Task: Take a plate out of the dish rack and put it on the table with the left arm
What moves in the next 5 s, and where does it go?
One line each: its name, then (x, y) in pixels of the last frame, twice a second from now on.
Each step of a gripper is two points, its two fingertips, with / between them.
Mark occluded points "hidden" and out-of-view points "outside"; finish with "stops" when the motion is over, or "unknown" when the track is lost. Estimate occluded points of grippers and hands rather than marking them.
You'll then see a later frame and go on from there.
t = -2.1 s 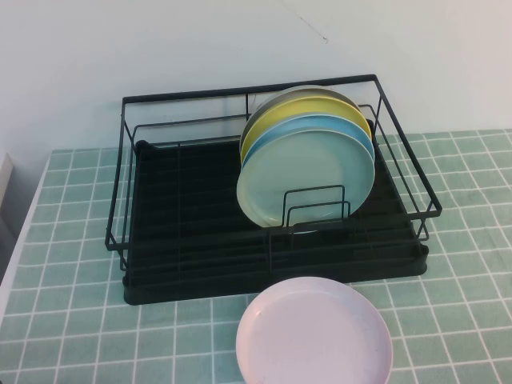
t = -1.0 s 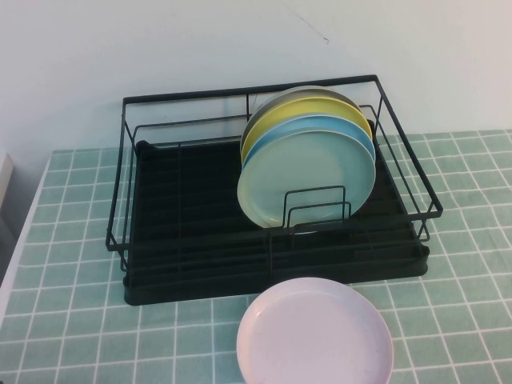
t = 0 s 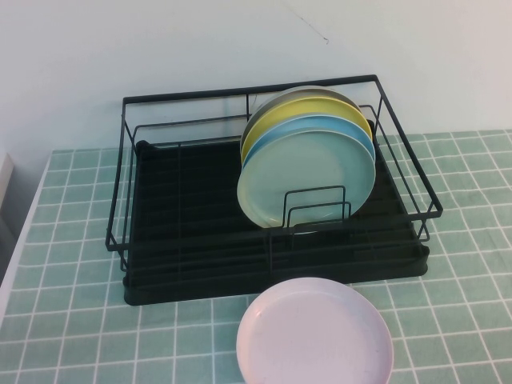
robot's left gripper: outside outside outside outside (126, 115)/(126, 115) (163, 87)/(163, 87) (109, 118)/(109, 118) (33, 165)/(33, 165) (164, 159)/(164, 159) (240, 144)/(256, 159) (264, 139)/(282, 162)

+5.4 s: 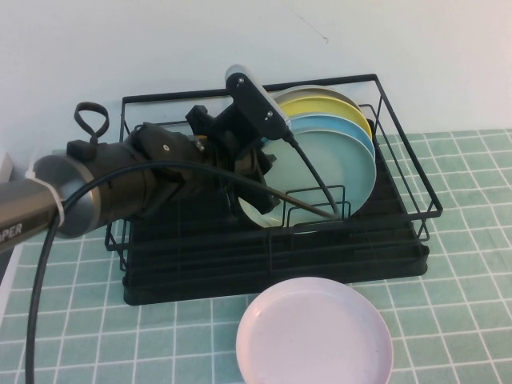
pale green plate: (307, 181) (346, 156) (370, 156) (333, 249) (306, 326) (313, 334) (315, 341) stops
robot's left gripper: (267, 149)/(274, 158) (268, 97)/(269, 99) (289, 104)/(289, 104) (227, 239)/(228, 239) (250, 278)/(250, 279) (234, 267)/(268, 280) (189, 149)/(209, 159) (100, 244)/(100, 244) (105, 373)/(105, 374) (104, 375)/(105, 375) (50, 263)/(50, 263)

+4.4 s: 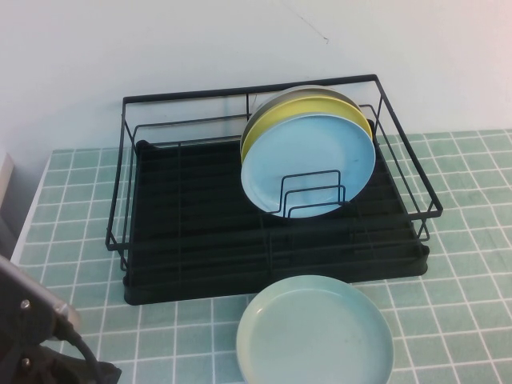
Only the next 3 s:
robot's left gripper: (104, 375)/(105, 375) (81, 291)/(81, 291) outside outside outside outside outside

